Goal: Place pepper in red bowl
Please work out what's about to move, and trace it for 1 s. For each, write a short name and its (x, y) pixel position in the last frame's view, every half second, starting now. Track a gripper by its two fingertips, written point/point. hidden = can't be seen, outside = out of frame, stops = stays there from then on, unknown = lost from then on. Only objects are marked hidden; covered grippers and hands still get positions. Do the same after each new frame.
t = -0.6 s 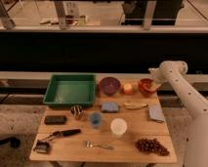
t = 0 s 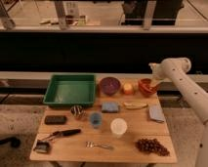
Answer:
robot's right gripper: (151, 84)/(150, 65) (152, 82)/(151, 62) (153, 81)/(153, 61)

